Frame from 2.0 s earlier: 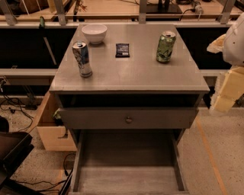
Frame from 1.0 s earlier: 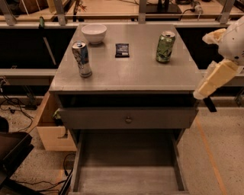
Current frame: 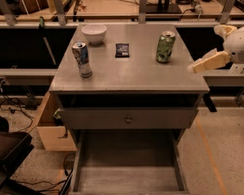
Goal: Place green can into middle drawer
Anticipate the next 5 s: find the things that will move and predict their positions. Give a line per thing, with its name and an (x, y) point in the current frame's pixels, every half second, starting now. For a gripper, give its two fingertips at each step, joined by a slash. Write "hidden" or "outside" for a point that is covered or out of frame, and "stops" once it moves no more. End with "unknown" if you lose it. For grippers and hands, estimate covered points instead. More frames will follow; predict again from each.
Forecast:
green can: (166, 47) (166, 47) (166, 47) (166, 47) (166, 47) (166, 47) (166, 47) (166, 47) (165, 47) (164, 45) (164, 41)
robot gripper: (189, 69)/(215, 29) (185, 69)/(212, 30) (177, 67)/(204, 34) (171, 61)/(198, 32) (167, 56)/(194, 32) (163, 52)/(190, 32) (156, 47)/(181, 32) (155, 42)/(170, 32) (154, 39)/(163, 32) (155, 38)/(162, 31) (154, 34)/(161, 27)

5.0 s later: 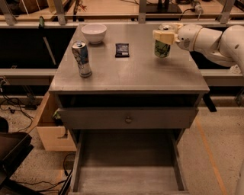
green can: (164, 41) (170, 42) (176, 56) (185, 83) (190, 102) (185, 105) (171, 116) (151, 135) (137, 149) (131, 154) (127, 156)
robot gripper: (154, 34)/(161, 27) (159, 34)/(166, 25) (164, 50)/(171, 36) (173, 79)/(177, 64) (180, 99)/(181, 83) (174, 103)/(175, 86) (160, 115)/(163, 98) (141, 136)/(143, 119) (128, 151)/(129, 134) (123, 157)/(123, 141) (120, 159)/(120, 145)

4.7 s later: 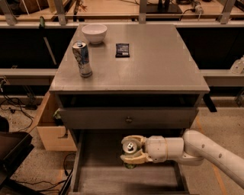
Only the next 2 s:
green can: (130, 154) (126, 157) (124, 160) (123, 162) (122, 164)
robot gripper: (122, 157)/(122, 142) (118, 160)/(119, 146) (117, 162)/(117, 149) (116, 164)/(117, 151) (116, 166)/(116, 153)

